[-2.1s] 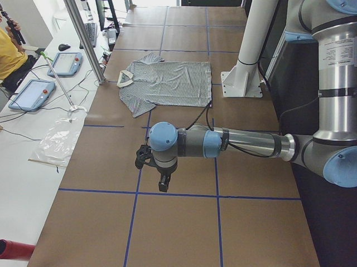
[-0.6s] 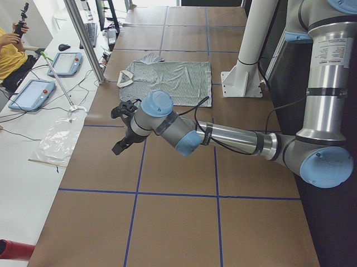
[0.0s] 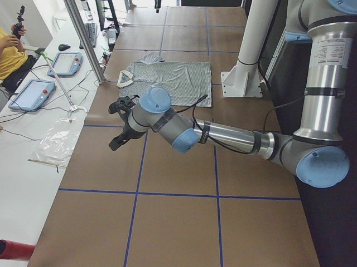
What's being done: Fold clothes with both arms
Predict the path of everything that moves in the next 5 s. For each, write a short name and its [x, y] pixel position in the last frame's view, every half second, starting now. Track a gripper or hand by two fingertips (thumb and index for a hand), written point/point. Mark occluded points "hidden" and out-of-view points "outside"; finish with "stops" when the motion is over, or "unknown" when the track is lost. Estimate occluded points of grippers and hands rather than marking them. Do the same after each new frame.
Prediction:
hand on the left: [16, 38]/[18, 41] [13, 35]/[15, 38] [11, 33]/[14, 35] [9, 30]/[12, 32] [5, 31]/[8, 34] [4, 31]/[7, 34] [7, 27]/[10, 30] [13, 28]/[16, 30] [20, 34]/[23, 35] [16, 30]/[20, 32] [12, 26]/[16, 29]
hand on the right: [19, 31]/[23, 28] [17, 31]/[21, 27] [15, 30]/[18, 26] [12, 30]/[15, 26] [11, 31]/[13, 27] [10, 32]/[12, 28] [12, 31]/[15, 27] [16, 31]/[20, 27] [21, 30]/[26, 27] [20, 30]/[24, 26] [18, 30]/[23, 26]
robot's right gripper: [157, 15]/[156, 12] [150, 38]/[150, 34] [149, 50]/[150, 46] [150, 55]/[151, 51] [151, 56]/[152, 52] [152, 56]/[152, 53] [152, 56]/[153, 53] [152, 55]/[152, 55] [150, 55]/[150, 55] [148, 66]/[148, 66] [146, 69]/[148, 65]

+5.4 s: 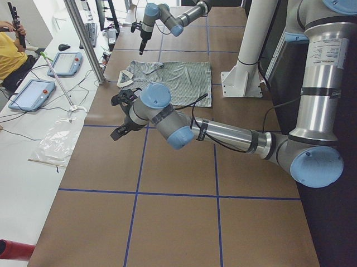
hand on the left: [9, 23]/[13, 26] outside outside outside [15, 27]/[19, 30] outside [17, 24]/[21, 27] [17, 25]/[21, 28] [16, 26]/[21, 29] [17, 28]/[22, 31] [21, 36]/[25, 40]
hand on the right: [17, 30]/[21, 26] [17, 30]/[21, 25] [19, 29]/[24, 26] [22, 29]/[28, 26] [23, 29]/[29, 26] [22, 28]/[28, 24] [22, 30]/[28, 28] [22, 32]/[27, 30] [21, 33]/[25, 31] [20, 34]/[24, 31] [20, 31]/[24, 27]
robot's left gripper: [116, 138]/[133, 127] [125, 121]/[136, 109] [133, 112]/[136, 104] [131, 116]/[133, 109] [131, 117]/[133, 111] [134, 118]/[136, 112] [135, 117]/[136, 114] [135, 114]/[135, 114] [135, 106]/[135, 105] [137, 93]/[137, 92] [142, 88]/[142, 88]
robot's right gripper: [141, 55]/[144, 49] [145, 28]/[144, 23] [151, 17]/[149, 13] stops

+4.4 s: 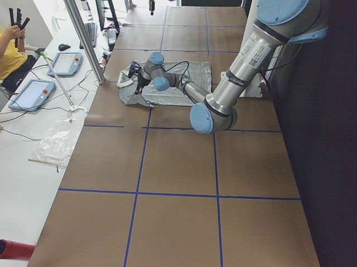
hand on the left: [16, 27]/[21, 30] [20, 35]/[24, 39] [21, 38]/[25, 42] [16, 34]/[20, 37] [10, 28]/[14, 31] [10, 34]/[13, 36] [9, 44]/[13, 46] [6, 43]/[10, 46] [3, 43]/[7, 46] [5, 41]/[9, 44] [7, 40]/[11, 43]
hand on the right: [20, 34]/[24, 31] [20, 31]/[24, 27] [16, 27]/[19, 24] [18, 31]/[23, 29] [22, 37]/[29, 37] [19, 43]/[27, 43] [20, 38]/[27, 35] [16, 37]/[22, 34] [11, 35]/[16, 32] stops
robot's left gripper: [136, 94]/[136, 94] [142, 88]/[142, 88] [141, 89]/[141, 89] [144, 85]/[145, 79] [154, 81]/[158, 72] [169, 86]/[173, 76] [188, 96]/[190, 86] [203, 105]/[203, 98] [206, 107]/[206, 101] [208, 107]/[208, 103] [208, 108]/[208, 104]
robot's right gripper: [152, 17]/[151, 13] [153, 17]/[152, 13] [153, 17]/[152, 13] [153, 17]/[152, 13] [160, 27]/[160, 23] [182, 41]/[184, 37] [194, 50]/[195, 45] [197, 52]/[198, 47] stops

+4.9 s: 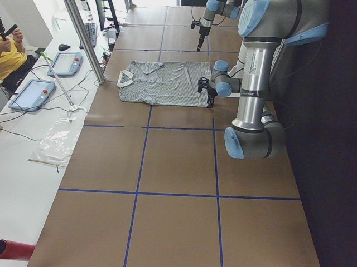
striped polo shirt: [166, 83] [166, 83] [166, 83] [166, 83] [166, 83] [166, 83] [166, 83] [167, 82] [171, 80] [175, 77] [171, 78]
hand on the right: [13, 34]/[17, 30] [14, 37]/[17, 32] [14, 37]/[17, 33] [12, 35]/[16, 31] [11, 32]/[16, 28] [9, 29]/[13, 24] [5, 25]/[10, 20] [4, 22]/[8, 17] [6, 23]/[10, 18] stops
robot's left gripper: [208, 108]/[208, 104] [209, 106]/[209, 105] [209, 105]/[209, 104] [209, 103]/[209, 103] [207, 103]/[207, 103] [205, 103]/[205, 103] [206, 103]/[206, 103] [206, 103]/[206, 103] [208, 99]/[208, 98] [216, 77]/[216, 76] [207, 67]/[207, 67]
robot's right gripper: [198, 52]/[199, 47] [198, 52]/[199, 48] [199, 54]/[201, 50] [203, 61]/[204, 57] [204, 63]/[205, 59] [205, 64]/[206, 61] [208, 65]/[209, 62] [209, 65]/[209, 64] [208, 59]/[208, 59] [212, 37]/[212, 37] [206, 28]/[206, 28]

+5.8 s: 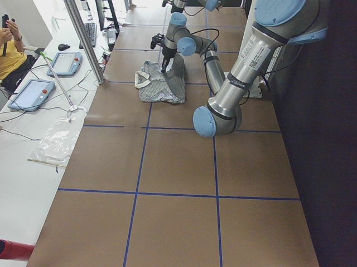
hand on the left: [7, 29]/[11, 33] [11, 32]/[15, 35] [14, 34]/[19, 37] [15, 35]/[19, 38] [12, 34]/[15, 37] [8, 33]/[11, 36] [4, 32]/[6, 34] [2, 31]/[4, 33] [3, 31]/[7, 33] outside outside
hand on the right: [7, 25]/[11, 21] [9, 28]/[13, 25] [11, 32]/[16, 29] [12, 35]/[16, 32] stops
robot's left gripper: [163, 72]/[163, 72] [152, 83]/[152, 83] [146, 95]/[146, 94] [146, 98]/[146, 98] [146, 99]/[147, 97] [154, 97]/[159, 88] [178, 101]/[180, 91] [186, 102]/[186, 97] [184, 102]/[185, 97] [182, 102]/[183, 98] [182, 103]/[182, 99]
robot's right gripper: [169, 33]/[169, 33] [155, 47]/[155, 47] [150, 56]/[150, 56] [149, 56]/[149, 55] [149, 57]/[149, 56] [148, 56]/[150, 50] [150, 53]/[152, 47] stops

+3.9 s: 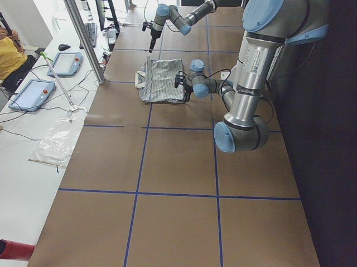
striped polo shirt: [161, 81] [161, 81] [161, 81] [160, 83] [158, 87] [153, 92] [142, 100] [141, 102] stops
robot's left gripper: [185, 102]/[186, 97] [182, 102]/[183, 97] [182, 103]/[183, 99] [182, 100]/[182, 100] [170, 103]/[170, 103] [140, 116]/[140, 116] [112, 121]/[112, 121] [106, 123]/[111, 118] [108, 121]/[117, 113] stops
robot's right gripper: [150, 53]/[152, 47] [150, 53]/[152, 47] [151, 53]/[152, 47] [150, 53]/[152, 47] [150, 53]/[152, 47] [151, 52]/[152, 46] [152, 51]/[153, 45] [153, 57]/[156, 53] [147, 71]/[151, 68] [142, 79]/[147, 77] [141, 81]/[146, 79]

